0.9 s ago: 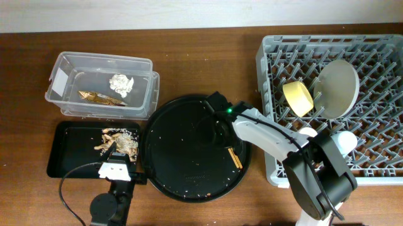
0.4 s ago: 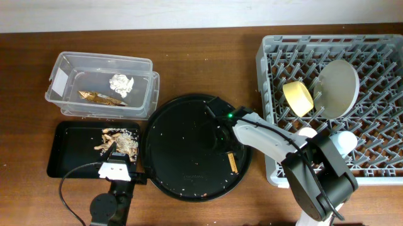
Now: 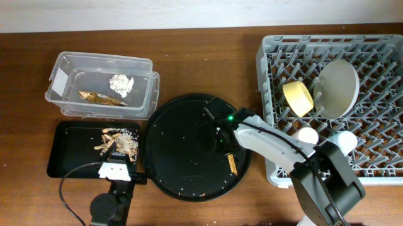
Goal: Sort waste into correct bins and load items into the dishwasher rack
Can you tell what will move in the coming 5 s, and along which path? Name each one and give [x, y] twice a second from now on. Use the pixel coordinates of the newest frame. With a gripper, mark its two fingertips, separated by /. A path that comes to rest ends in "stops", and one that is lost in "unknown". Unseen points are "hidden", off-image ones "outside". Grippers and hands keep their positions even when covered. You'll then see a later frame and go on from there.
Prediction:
wooden chopstick: [227, 138] [227, 138] [228, 138] [226, 124] [256, 109] [276, 104] stops
wooden chopstick: [224, 137] [224, 137] [225, 138] [224, 125] [211, 137] [201, 150] [182, 165] [178, 169] [192, 163] [244, 122] [276, 99]
robot's right gripper: [223, 150]/[227, 148] [222, 152]/[226, 151] [224, 144]/[229, 142] [227, 150]/[227, 150] [283, 98]/[284, 98] [217, 127]/[234, 119] [207, 158]/[216, 151] [189, 190]/[197, 177] [208, 177]/[208, 176] [284, 91]/[285, 91] [269, 101]/[288, 99]

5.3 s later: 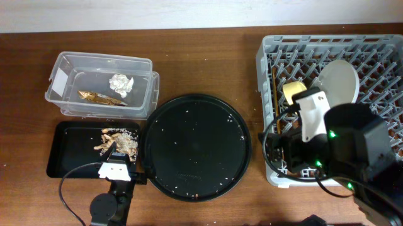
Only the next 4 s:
robot's right gripper: [261, 137]/[298, 122] [299, 138]/[337, 137] [281, 142]/[312, 141] [279, 139]/[310, 137] stops

